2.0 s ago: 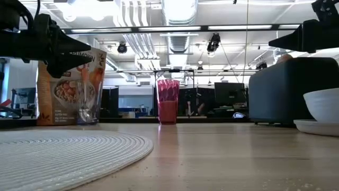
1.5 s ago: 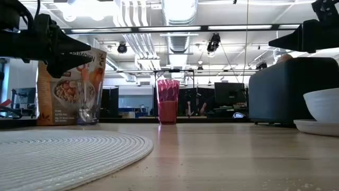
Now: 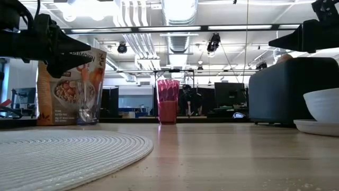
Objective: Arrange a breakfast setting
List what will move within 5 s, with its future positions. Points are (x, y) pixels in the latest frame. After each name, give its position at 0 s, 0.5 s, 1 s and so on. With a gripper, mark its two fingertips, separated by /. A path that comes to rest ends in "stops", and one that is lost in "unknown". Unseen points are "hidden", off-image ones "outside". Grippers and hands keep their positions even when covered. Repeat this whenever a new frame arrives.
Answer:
robot's left gripper: (91, 60)/(90, 50) (91, 60)/(90, 50) (91, 60)/(90, 50) (91, 60)/(90, 50) (91, 60)/(90, 50) (91, 60)/(90, 50) (91, 60)/(90, 50) (91, 56)/(90, 47) (91, 51)/(90, 39) (91, 50)/(90, 38) (95, 48)/(96, 37)

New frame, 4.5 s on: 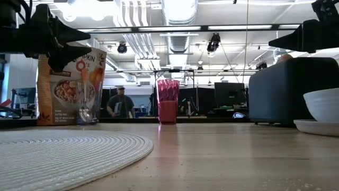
round white woven placemat: (56, 157) (56, 157) (56, 157) (56, 157) (56, 157) (56, 157) (59, 155) (71, 154) (100, 145) (120, 140) (120, 140)
robot's left gripper: (91, 50)/(90, 38) (95, 48)/(96, 37) (96, 67)/(97, 58) (73, 94)/(67, 81) (55, 116)/(49, 105) (43, 134)/(35, 130) (67, 137)/(59, 141) (104, 130)/(98, 133) (146, 129)/(146, 133) (172, 121)/(173, 125) (143, 111)/(140, 113)

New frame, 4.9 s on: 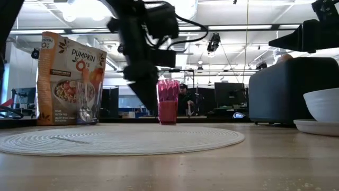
round white woven placemat: (120, 140) (120, 140) (134, 139) (149, 138) (164, 136) stops
robot's left gripper: (153, 110)/(152, 112) (108, 120)/(103, 123) (120, 130)/(116, 135) (142, 125)/(142, 128) (146, 120)/(146, 123) (133, 104)/(132, 105) (110, 88)/(110, 84) (92, 57)/(94, 54) (88, 70)/(92, 69) (93, 84)/(97, 86) (94, 89)/(96, 91)

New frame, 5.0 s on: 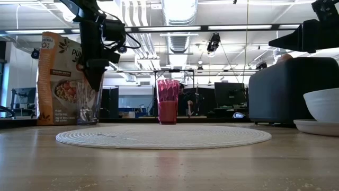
clear drinking glass: (88, 102) (88, 102) (103, 96) (118, 91) (131, 95) (137, 99) (138, 101) stops
spoon with brown handle: (85, 98) (85, 98) (101, 92) (117, 87) (131, 91) (137, 95) (138, 97) stops
robot's left gripper: (94, 89)/(96, 91) (94, 90)/(95, 91) (97, 90)/(97, 90) (117, 77)/(118, 77) (136, 86)/(136, 86) (137, 90)/(137, 90) (139, 91)/(139, 91) (140, 91)/(140, 91) (140, 91)/(140, 91) (141, 94)/(141, 94) (138, 96)/(138, 96)

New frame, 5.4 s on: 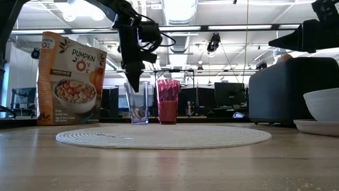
robot's left gripper: (136, 91)/(136, 92) (136, 83)/(137, 84) (129, 56)/(130, 56) (112, 51)/(113, 49) (112, 42)/(113, 40) (111, 41)/(112, 38) (109, 34)/(106, 28) (110, 36)/(108, 31) (108, 37)/(106, 33) (105, 41)/(102, 37) (102, 40)/(99, 35)
robot's right gripper: (270, 45)/(273, 44) (270, 45)/(273, 44) (270, 45)/(273, 44) (270, 45)/(273, 44) (270, 45)/(273, 44) (270, 45)/(273, 44) (270, 42)/(273, 46) (270, 39)/(272, 45) (271, 25)/(272, 36) (269, 0)/(269, 14) outside/(265, 13)

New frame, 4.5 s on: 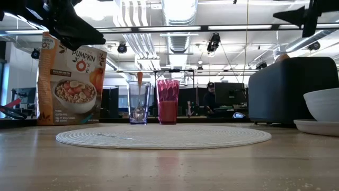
white bowl: (328, 106) (328, 106) (328, 106) (328, 106) (328, 106) (328, 106) (332, 98) (291, 86) (243, 86) (218, 98) (216, 98)
robot's left gripper: (105, 41)/(102, 37) (102, 40)/(99, 35) (103, 39)/(100, 35) (99, 41)/(95, 36) (98, 42)/(94, 37) (99, 44)/(95, 40) stops
robot's right gripper: (269, 0)/(269, 14) outside/(265, 13) (280, 25)/(293, 39) outside outside outside outside (303, 56)/(303, 56) (246, 86)/(246, 86) (237, 96)/(237, 96) (236, 95)/(236, 95)

